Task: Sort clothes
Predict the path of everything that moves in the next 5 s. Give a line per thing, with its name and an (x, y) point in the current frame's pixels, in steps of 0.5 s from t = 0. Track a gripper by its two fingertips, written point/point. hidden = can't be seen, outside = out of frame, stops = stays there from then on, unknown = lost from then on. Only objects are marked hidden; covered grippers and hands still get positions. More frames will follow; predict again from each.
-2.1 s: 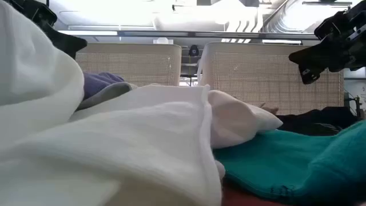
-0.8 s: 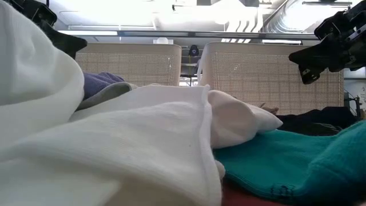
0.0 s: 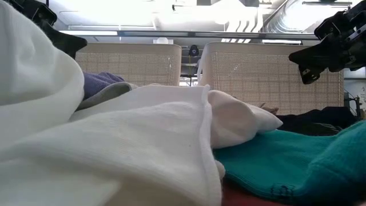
robot's left gripper: (86, 43)/(86, 43) outside outside (77, 19)/(77, 19) (67, 110)/(70, 108) (75, 132)/(79, 133) (82, 99)/(82, 99) (107, 74)/(109, 72) (104, 102)/(104, 101) (111, 123)/(111, 123) (115, 96)/(116, 96)

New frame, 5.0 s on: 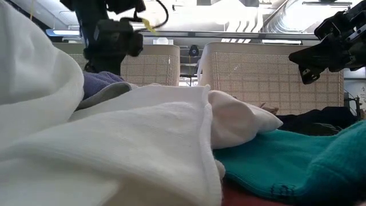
pink sock: hidden hidden hidden (164, 36) (146, 27) hidden hidden hidden hidden hidden hidden
robot's left gripper: (115, 96)/(116, 96) (118, 118)/(122, 115) (138, 86)/(138, 86) outside (142, 32)/(142, 32) (133, 51)/(136, 50) (147, 7)/outside (126, 55)/(127, 45) (121, 112)/(123, 107) (112, 125)/(112, 124) (164, 0)/(164, 0)

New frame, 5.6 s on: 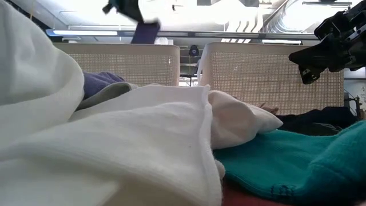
pink sock: hidden hidden hidden hidden hidden hidden (166, 29) (156, 5) hidden hidden hidden
robot's left gripper: (142, 26)/(142, 26) (140, 48)/(142, 47) (138, 47)/(144, 43) outside (105, 87)/(110, 74) (122, 126)/(124, 120) outside outside outside outside (110, 54)/(102, 46)

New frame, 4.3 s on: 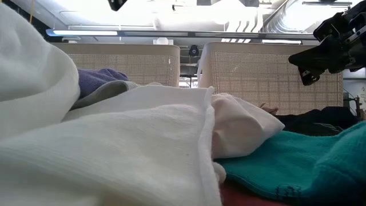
purple sock: (96, 82) (96, 82) (97, 81) (101, 80) (100, 83) (102, 87) (127, 53) (174, 14) (144, 33) hidden hidden
robot's left gripper: outside (115, 26)/(109, 16) (97, 91)/(86, 85) (89, 60)/(72, 46) (92, 77)/(57, 51) (41, 135)/(25, 133) (122, 33)/(122, 32) outside (138, 35)/(138, 34) (132, 51)/(136, 50) outside

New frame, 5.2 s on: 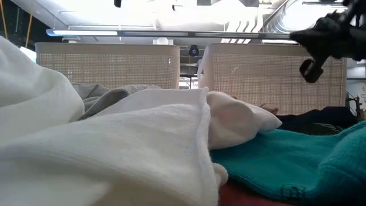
dark navy garment: (318, 119) (318, 119) (318, 119) (318, 119) (316, 103) (315, 87) hidden hidden hidden hidden hidden
robot's left gripper: outside outside outside (146, 3)/outside stops
robot's right gripper: (289, 37)/(289, 37) outside (292, 3)/(292, 3) (309, 81)/(313, 88) (313, 140)/(320, 139) (313, 53)/(314, 54) outside (267, 50)/(272, 50) (253, 22)/(259, 26) (327, 21)/(329, 32) outside

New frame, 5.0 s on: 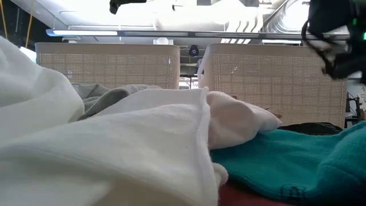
black sock: hidden hidden hidden (281, 28) (269, 30) hidden hidden hidden hidden hidden hidden
robot's right gripper: outside outside (343, 71)/(344, 71) (271, 3)/(271, 3) (273, 42)/(276, 42) (268, 49)/(277, 50) (263, 5)/(264, 16) (279, 11)/(276, 24) (327, 81)/(312, 93) (332, 103)/(304, 113) (335, 140)/(294, 140)

